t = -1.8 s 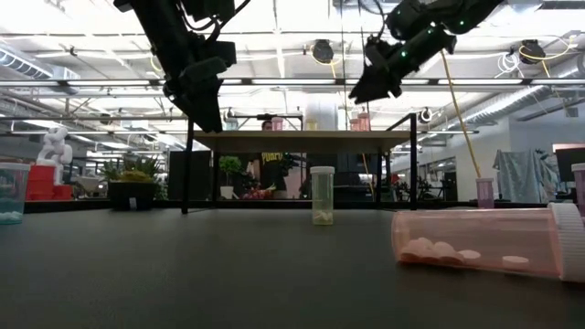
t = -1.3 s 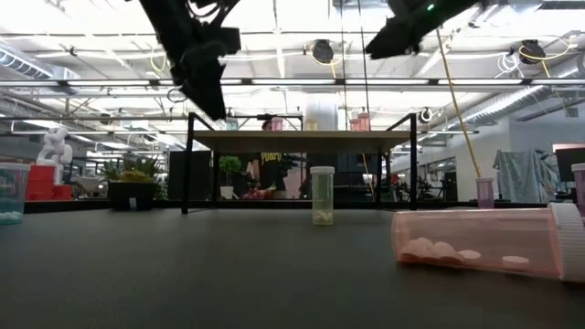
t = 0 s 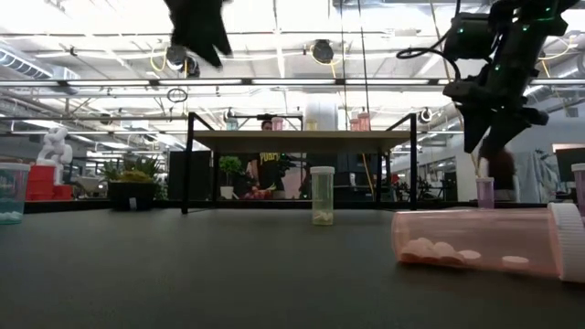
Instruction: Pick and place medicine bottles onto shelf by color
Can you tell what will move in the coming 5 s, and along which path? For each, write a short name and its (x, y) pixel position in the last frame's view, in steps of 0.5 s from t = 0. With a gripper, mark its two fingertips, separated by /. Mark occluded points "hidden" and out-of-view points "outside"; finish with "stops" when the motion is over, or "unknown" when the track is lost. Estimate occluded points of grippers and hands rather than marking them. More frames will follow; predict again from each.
yellow pill bottle: (323, 196) (323, 196) (323, 196) (323, 196) (323, 196) (323, 196) (323, 196) (315, 175) (306, 105) (308, 102) (313, 118)
left gripper: (220, 67)/(229, 55) (210, 36)/(214, 24) (199, 13)/(201, 1) (191, 20)/(199, 6) (189, 23)/(194, 11) (183, 27)/(189, 14) (182, 28)/(190, 14) (179, 29)/(187, 16) stops
right gripper: (468, 153)/(482, 157) (445, 131)/(458, 142) (419, 104)/(430, 123) (365, 93)/(368, 118) (303, 139)/(308, 155) (313, 167)/(319, 174) (312, 169)/(318, 175) (307, 151)/(313, 156) (302, 86)/(306, 91) (303, 88)/(309, 93) (308, 106)/(315, 110)

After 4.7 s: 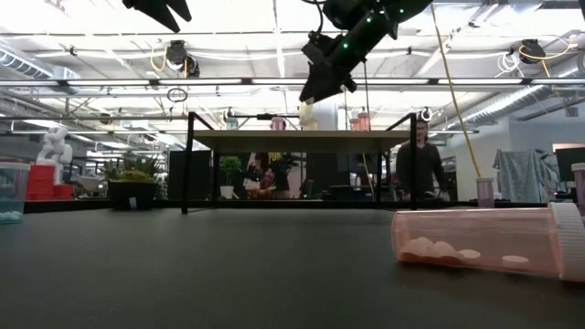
yellow pill bottle: (306, 111) (314, 119) stops
left gripper: (178, 32)/(189, 20) (178, 32)/(189, 21) (177, 32)/(189, 22) (178, 32)/(192, 21) (183, 31)/(198, 18) (256, 18)/(269, 2) (279, 6)/(288, 0) (261, 3)/(274, 0) (261, 5)/(274, 0) (261, 11)/(274, 2) (261, 19)/(274, 5)
right gripper: (300, 99)/(307, 103) (310, 109)/(317, 112) (311, 112)/(321, 116) (315, 85)/(326, 92) (329, 16)/(336, 33) (403, 6)/(409, 12) (498, 63)/(502, 72) (556, 138)/(567, 139) (558, 150)/(580, 152) (561, 159)/(583, 160) (564, 164)/(583, 166)

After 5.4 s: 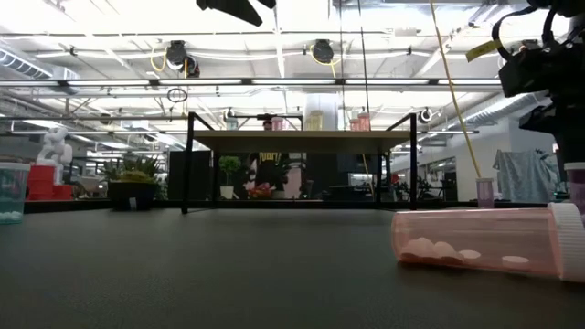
purple pill bottle: (579, 188) (491, 127) (370, 91) (275, 84) (283, 111) (283, 120) (280, 121) stops
left gripper: (261, 25)/(273, 7) (257, 36)/(274, 21) (248, 42)/(269, 27) (208, 51)/(229, 40) (202, 58)/(221, 50) (201, 59)/(219, 52) stops
right gripper: (567, 169)/(583, 170) (483, 110)/(493, 113) (367, 78)/(373, 80) (276, 73)/(281, 77) (284, 100)/(289, 103) (282, 112)/(287, 115) (278, 114)/(283, 116) (275, 112)/(281, 115) (271, 109)/(276, 111) (277, 126)/(284, 130) (273, 126)/(278, 130)

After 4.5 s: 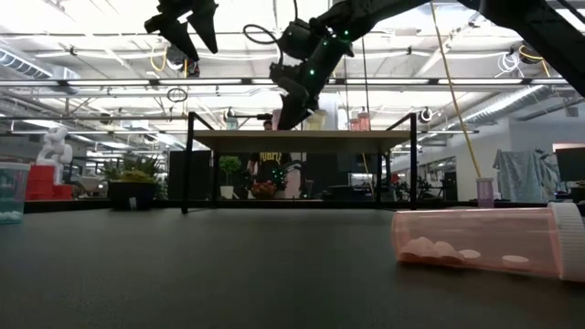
yellow pill bottle: (318, 122) hidden hidden hidden hidden (339, 111) (327, 60) hidden hidden hidden hidden
right gripper: (277, 126)/(284, 130) (273, 126)/(278, 130) (299, 105)/(303, 108) (322, 124)/(330, 128) (330, 129)/(336, 133) (327, 113)/(331, 116) (318, 54)/(322, 65) (311, 6)/(315, 16) (309, 0)/(313, 0) stops

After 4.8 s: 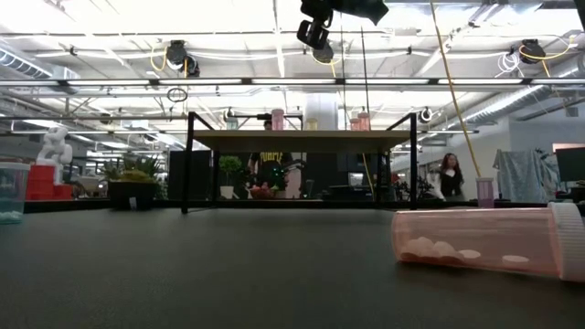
right gripper: (309, 0)/(313, 0) outside outside outside outside outside outside outside outside outside (303, 50)/(308, 56)

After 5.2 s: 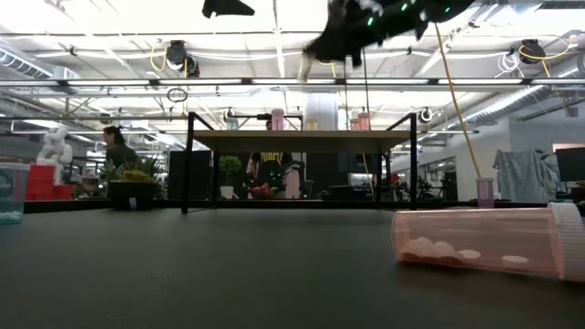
yellow pill bottle: (306, 66) (308, 85) (310, 104) (312, 120) stops
left gripper: (254, 13)/(261, 0) (251, 19)/(258, 6) (247, 25)/(255, 12) (244, 31)/(253, 17) (242, 32)/(252, 19) (242, 29)/(253, 16) (242, 26)/(254, 12) (230, 23)/(242, 9) (199, 20)/(210, 5) (169, 17)/(177, 1) (96, 34)/(101, 8)
right gripper: (303, 50)/(308, 56) (304, 70)/(310, 75) (305, 90)/(311, 95) (305, 107)/(314, 112) (315, 111)/(326, 114) (358, 97)/(369, 101) (400, 83)/(411, 88) (412, 65)/(421, 75) (377, 40)/(385, 60) (342, 15)/(348, 46) (236, 3)/(234, 31)

